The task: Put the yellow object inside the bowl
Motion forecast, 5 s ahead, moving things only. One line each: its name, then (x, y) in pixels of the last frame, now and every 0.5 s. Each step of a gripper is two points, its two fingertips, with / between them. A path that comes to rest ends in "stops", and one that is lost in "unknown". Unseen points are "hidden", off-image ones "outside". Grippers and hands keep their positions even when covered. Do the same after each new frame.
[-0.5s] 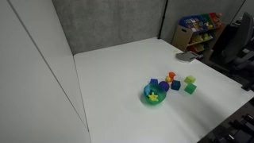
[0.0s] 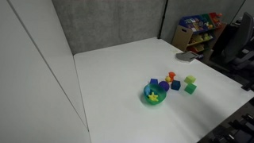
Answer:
gripper: (241, 54)/(238, 58) (229, 53)/(226, 59) (206, 55)/(202, 64) (193, 58)/(187, 68) (188, 60)/(180, 67) (181, 64)/(173, 71) (178, 69)/(169, 74) (177, 70)/(168, 75) (180, 72)/(169, 76) (179, 75)/(168, 77) (176, 76)/(165, 77)

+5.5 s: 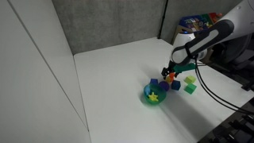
yellow toy duck: (168, 79) (168, 79) (168, 80) (164, 79) (164, 74) (164, 78) (164, 86) (162, 90) (162, 94) stops
gripper: (175, 77)/(165, 79) (174, 78)/(165, 80) (171, 80)/(166, 81) (168, 76)/(164, 76) (167, 70)/(163, 70) (168, 73)/(164, 74) (166, 81)/(163, 83) (165, 84)/(160, 87) (169, 80)/(159, 84) (182, 71)/(171, 75) (198, 63)/(187, 67)

